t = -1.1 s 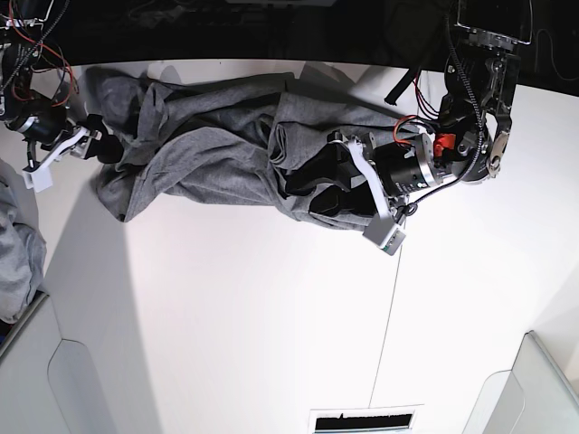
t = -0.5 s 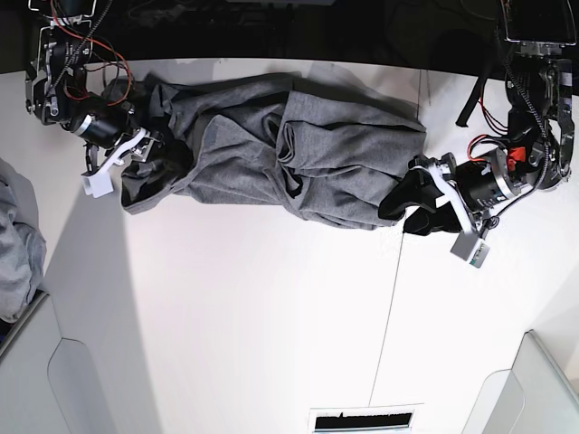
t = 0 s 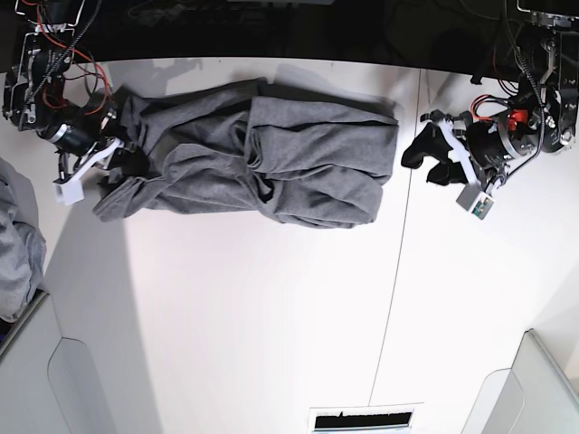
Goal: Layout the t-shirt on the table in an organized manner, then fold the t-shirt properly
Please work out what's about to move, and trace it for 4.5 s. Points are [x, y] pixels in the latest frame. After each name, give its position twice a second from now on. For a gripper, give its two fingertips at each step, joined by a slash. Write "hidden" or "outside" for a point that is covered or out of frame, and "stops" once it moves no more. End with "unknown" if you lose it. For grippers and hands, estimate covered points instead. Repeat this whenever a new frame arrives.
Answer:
dark gray t-shirt: [253, 154] [230, 184] [281, 197] [298, 194] [297, 181] [296, 178] [323, 169] [345, 163] stops
robot's left gripper: [422, 188]/[395, 170] [346, 137]/[321, 123] [339, 143]/[314, 129] [356, 139]/[332, 127] [408, 187]/[400, 182] [304, 156]/[298, 150] [356, 210]/[349, 205] [352, 237]/[345, 231] [401, 225]/[398, 222] [426, 61]/[424, 58]
robot's right gripper: [149, 175]/[148, 174] [134, 225]/[132, 225] [305, 236]/[303, 236] [376, 224]/[343, 245] [283, 321]/[283, 321] [296, 277]/[296, 277] [294, 207]/[294, 207] [319, 180]/[319, 180] [242, 202]/[242, 202] [194, 71]/[194, 71]

